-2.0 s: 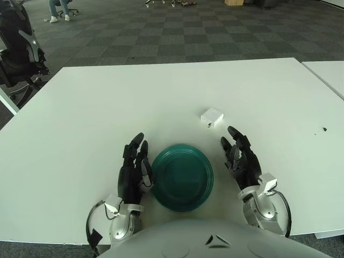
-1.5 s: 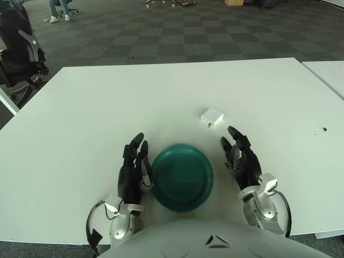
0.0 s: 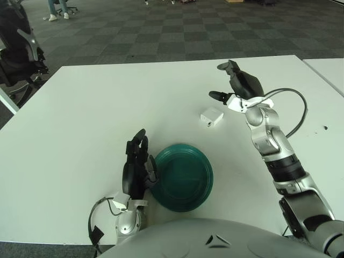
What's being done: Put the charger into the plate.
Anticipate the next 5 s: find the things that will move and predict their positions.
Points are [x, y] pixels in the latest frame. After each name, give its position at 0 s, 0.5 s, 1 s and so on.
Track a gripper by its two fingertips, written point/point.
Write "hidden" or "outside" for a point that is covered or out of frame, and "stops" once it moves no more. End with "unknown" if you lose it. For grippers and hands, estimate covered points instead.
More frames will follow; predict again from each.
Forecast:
right gripper: [210, 94]/[218, 67] [197, 96]/[201, 70] [192, 109]/[193, 86] [195, 113]/[196, 91] [197, 116]/[199, 95] [199, 119]/[202, 100] [195, 120]/[198, 101] [192, 121]/[194, 101] [190, 122]/[194, 106] [189, 123]/[194, 108] [189, 123]/[195, 109]

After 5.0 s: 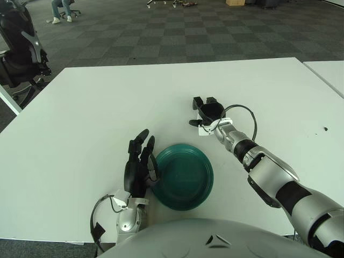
right gripper: [189, 123]/[195, 109] [192, 121]/[197, 110] [194, 100]/[198, 88] [190, 86]/[194, 75] [192, 89]/[194, 76] [197, 95]/[195, 80] [201, 101]/[196, 85] [204, 103]/[199, 85] [207, 104]/[202, 85] [205, 106]/[200, 88] [202, 108]/[197, 92]

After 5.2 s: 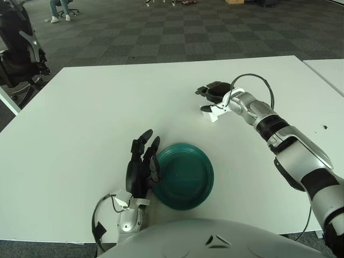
white charger: [209, 112] [208, 115] [208, 117] [208, 117] [208, 117] [208, 117] [211, 117] [219, 117] [223, 116] stops
right gripper: [200, 109]/[196, 93] [202, 120]/[195, 103] [203, 130]/[194, 110] [203, 130]/[194, 110] [202, 130]/[194, 110] [202, 130]/[194, 110] [201, 128]/[199, 114] [204, 128]/[207, 118] [206, 128]/[211, 121] [207, 127]/[214, 122] [208, 126]/[213, 118]

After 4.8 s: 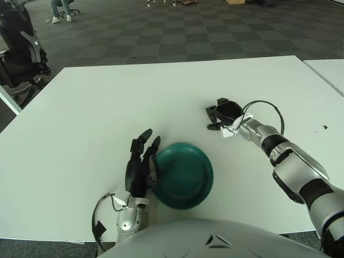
right gripper: [207, 127]/[214, 122] [210, 123]/[210, 109] [212, 120]/[210, 101] [215, 115]/[214, 93] [220, 116]/[220, 95] [226, 118]/[226, 99] [229, 121]/[231, 102] [227, 124]/[228, 104] [222, 126]/[225, 107] [221, 125]/[224, 107] [220, 123]/[223, 106]

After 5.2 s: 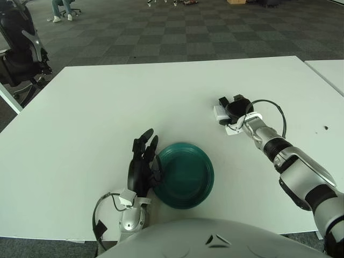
white charger: [223, 113] [223, 113] [222, 114] [213, 105] [205, 95] [195, 94] [186, 126] [190, 159] [181, 178] [186, 178] [185, 177]
right gripper: [219, 122]/[223, 106] [221, 124]/[222, 106] [221, 125]/[220, 106] [212, 117]/[209, 96] [204, 108]/[199, 86] [196, 108]/[187, 83] [192, 140]/[173, 115] [203, 171]/[175, 149] [197, 186]/[166, 167] [200, 190]/[169, 168] [198, 189]/[168, 166]

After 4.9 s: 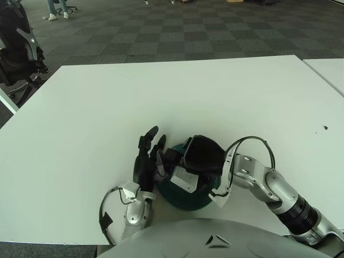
white charger: [185, 178] [185, 176] [184, 174] [185, 169] [183, 164] [184, 162] stops
teal plate: [189, 177] [188, 177] [188, 177] [188, 177] [189, 177] [192, 178] [195, 177] stops
left gripper: [159, 151]/[157, 126] [153, 149]/[154, 126] [152, 148]/[154, 125] [157, 147]/[155, 123] [163, 147]/[154, 121] [165, 148]/[154, 121] [166, 149]/[153, 123] [166, 148]/[152, 123] [166, 150]/[155, 125] [163, 152]/[157, 126] [162, 149]/[159, 123]
right gripper: [199, 189]/[167, 167] [197, 189]/[172, 162] [194, 187]/[170, 162] [193, 184]/[171, 156] [190, 183]/[167, 152] [190, 182]/[165, 146] [189, 180]/[162, 142] [190, 180]/[162, 140] [189, 162]/[162, 121] [190, 129]/[167, 89] [195, 105]/[180, 71]

